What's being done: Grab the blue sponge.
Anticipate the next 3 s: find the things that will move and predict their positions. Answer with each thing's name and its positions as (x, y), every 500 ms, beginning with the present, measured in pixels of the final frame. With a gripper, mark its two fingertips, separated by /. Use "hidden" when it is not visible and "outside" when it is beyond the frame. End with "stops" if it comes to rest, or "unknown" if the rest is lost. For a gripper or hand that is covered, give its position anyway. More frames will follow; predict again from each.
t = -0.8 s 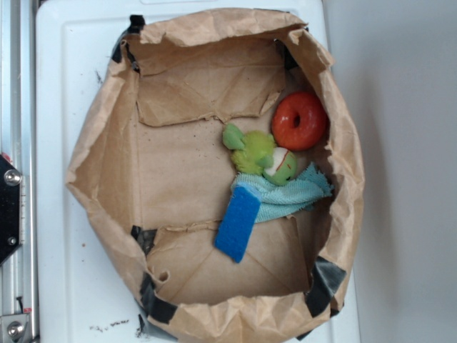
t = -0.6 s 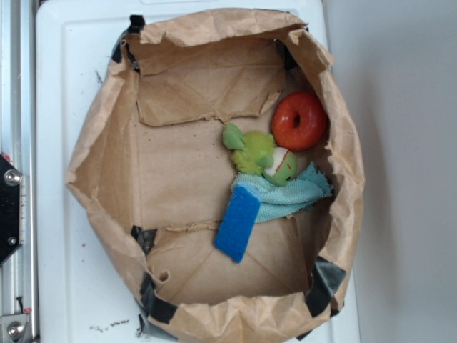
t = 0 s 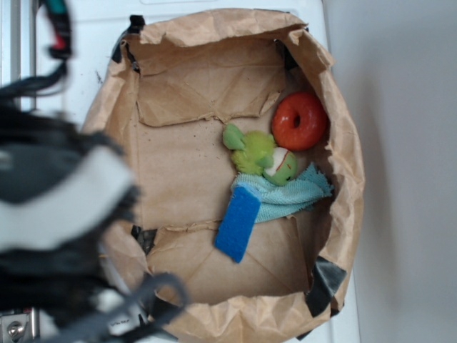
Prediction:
blue sponge: (238, 224) hidden (238, 224) (240, 224) hidden hidden (196, 183)
light teal cloth: (283, 194) (283, 194) (283, 194) hidden hidden hidden (267, 195)
black robot gripper: (61, 225)/(121, 289) (177, 219)/(235, 282) (204, 205)/(248, 262) (231, 199)/(260, 236) (251, 205)/(274, 233) (227, 197)/(250, 224) (196, 164)/(221, 194)

